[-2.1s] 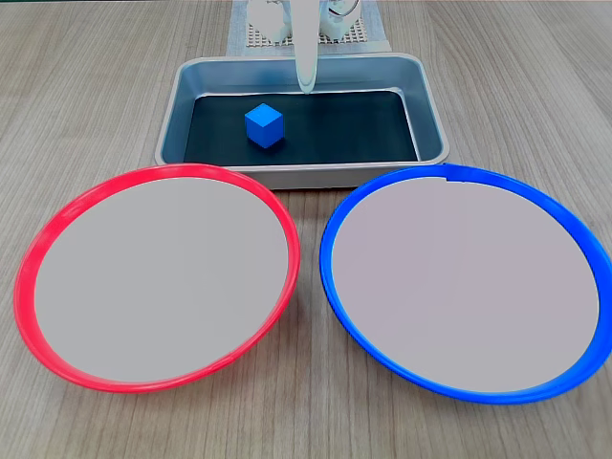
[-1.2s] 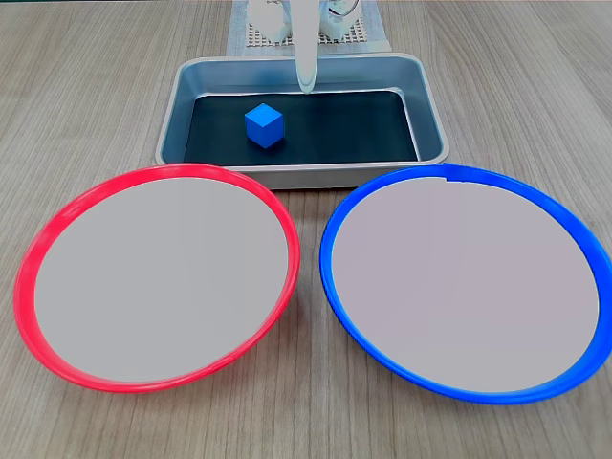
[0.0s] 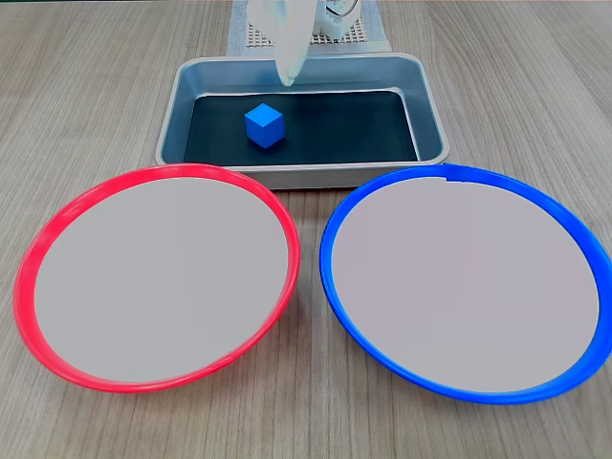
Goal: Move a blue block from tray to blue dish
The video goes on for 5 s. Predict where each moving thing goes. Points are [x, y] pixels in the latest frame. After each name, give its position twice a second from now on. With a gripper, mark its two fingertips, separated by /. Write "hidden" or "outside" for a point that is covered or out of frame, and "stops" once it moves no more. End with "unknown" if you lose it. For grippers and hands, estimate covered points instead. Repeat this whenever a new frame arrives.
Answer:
blue cube block: [264, 125] [264, 125] [264, 125] [265, 124] [274, 121] [288, 117] [322, 113] [362, 109] [401, 127] [435, 234] [455, 297]
white robot gripper: [287, 83]/[289, 85] outside [236, 70]/[289, 58] [229, 107]/[281, 93] [240, 126]/[289, 110] [263, 131]/[307, 116] [299, 127]/[345, 116] [337, 121]/[389, 115] [378, 134]/[439, 128] [427, 218]/[515, 197] [457, 269]/[561, 239]

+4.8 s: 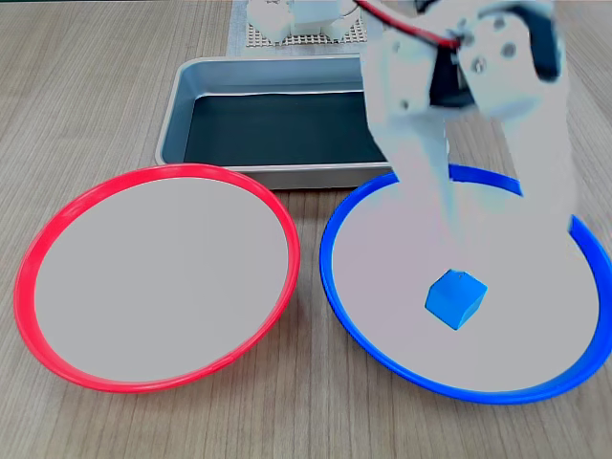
white robot gripper: [457, 269]/[561, 239] outside [289, 91]/[291, 96] stops

